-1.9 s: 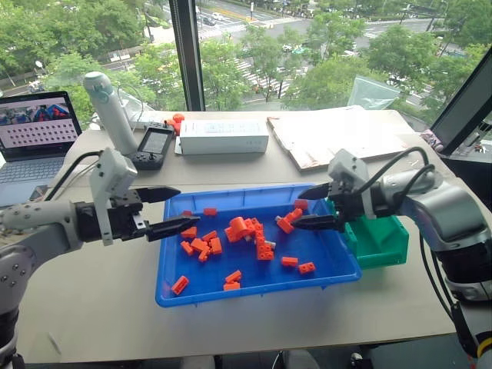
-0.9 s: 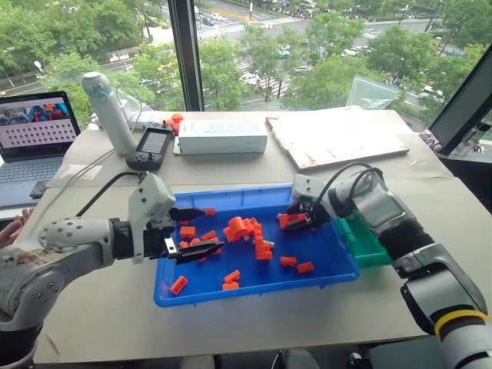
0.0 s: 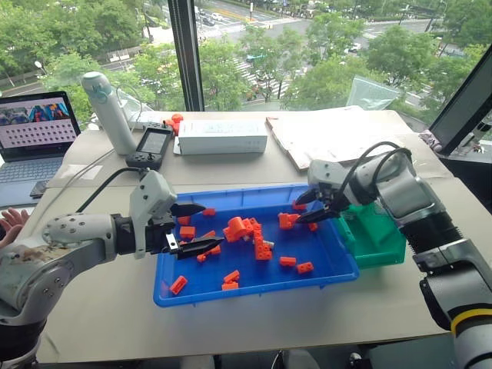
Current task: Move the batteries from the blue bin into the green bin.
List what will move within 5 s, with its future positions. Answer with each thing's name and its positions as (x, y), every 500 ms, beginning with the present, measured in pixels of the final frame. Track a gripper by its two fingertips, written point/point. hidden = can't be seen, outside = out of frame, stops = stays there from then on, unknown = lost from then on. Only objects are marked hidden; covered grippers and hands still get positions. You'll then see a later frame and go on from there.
grey battery: (283, 222) (284, 221) (284, 221) (286, 221) (286, 221) (288, 214) (290, 207) (337, 203) (359, 222) hidden hidden
red stepped block: (291, 221) (291, 222) (291, 223) (297, 239) (301, 246) stops
left gripper: (206, 208)/(224, 239) (205, 207)/(224, 238) (204, 207)/(223, 238) (204, 209)/(223, 239) (204, 211)/(223, 241) (204, 209)/(223, 240) (204, 208)/(222, 239) (209, 198)/(224, 232) (204, 199)/(215, 235) (189, 211)/(200, 248) (181, 214)/(194, 251)
right gripper: (294, 202)/(294, 221) (293, 209)/(292, 225) (295, 214)/(292, 227) (288, 209)/(287, 229) (278, 198)/(279, 224) (282, 197)/(283, 220) (285, 197)/(286, 215) (334, 195)/(330, 214) (357, 182)/(350, 207) (303, 191)/(293, 216) (261, 234)/(254, 239)

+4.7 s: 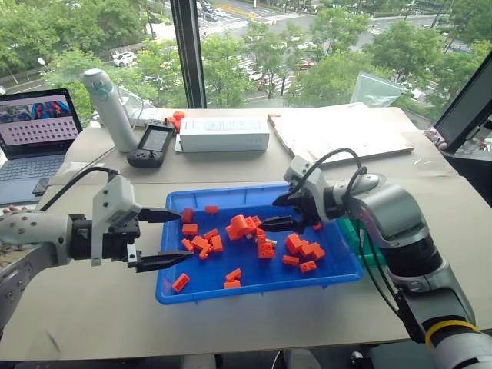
grey battery: (268, 242) hidden hidden (263, 241) (263, 241) (263, 241) (263, 241) (304, 207) (362, 205) (354, 221) hidden
grey battery: (246, 231) (243, 231) (240, 232) (236, 233) stops
long red block: (264, 244) (262, 243) (267, 237) (281, 226) (300, 221) hidden hidden (302, 220) (298, 220) stops
red square block: (254, 224) (252, 224) (249, 225) (245, 226) stops
red rounded block: (240, 228) (234, 228) (226, 233) (218, 236) stops
small red block: (217, 244) (214, 244) (210, 246) (204, 249) stops
left gripper: (182, 216)/(194, 253) (181, 213)/(194, 250) (183, 211)/(196, 248) (186, 211)/(198, 248) (189, 211)/(201, 248) (191, 210)/(202, 248) (192, 210)/(204, 248) (206, 201)/(217, 240) (216, 188)/(226, 226) (194, 203)/(205, 238) (175, 211)/(188, 247)
right gripper: (271, 204)/(258, 226) (258, 234)/(251, 239) (260, 229)/(254, 234) (271, 212)/(264, 221) (279, 188)/(268, 205) (262, 215)/(257, 229) (258, 240)/(254, 248) (299, 205)/(294, 213) (353, 194)/(347, 202) (311, 180)/(301, 198) (248, 208)/(244, 228)

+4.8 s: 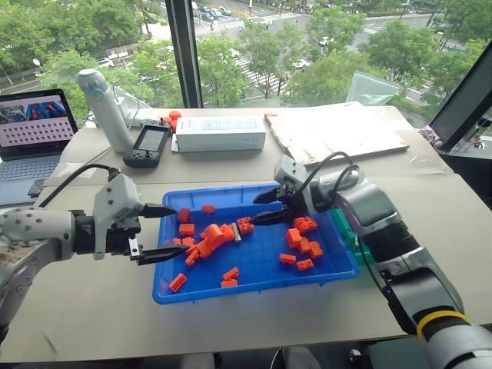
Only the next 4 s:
grey battery: (236, 232) (233, 232) (233, 232) (233, 232) (233, 232) (240, 229) (275, 221) (331, 222) (351, 224)
red square block: (244, 225) (243, 228) (279, 210) (300, 208) hidden hidden hidden (307, 210) (307, 210)
left gripper: (178, 211)/(190, 247) (171, 211)/(186, 248) (180, 208)/(195, 244) (186, 207)/(199, 242) (180, 210)/(194, 246) (180, 209)/(194, 246) (193, 199)/(208, 235) (215, 179)/(229, 214) (219, 168)/(234, 202)
right gripper: (253, 201)/(249, 221) (241, 218)/(238, 239) (275, 201)/(271, 218) (267, 187)/(265, 212) (238, 208)/(234, 235) (238, 216)/(235, 239) (275, 207)/(269, 229) (335, 195)/(323, 218) (358, 189)/(344, 213)

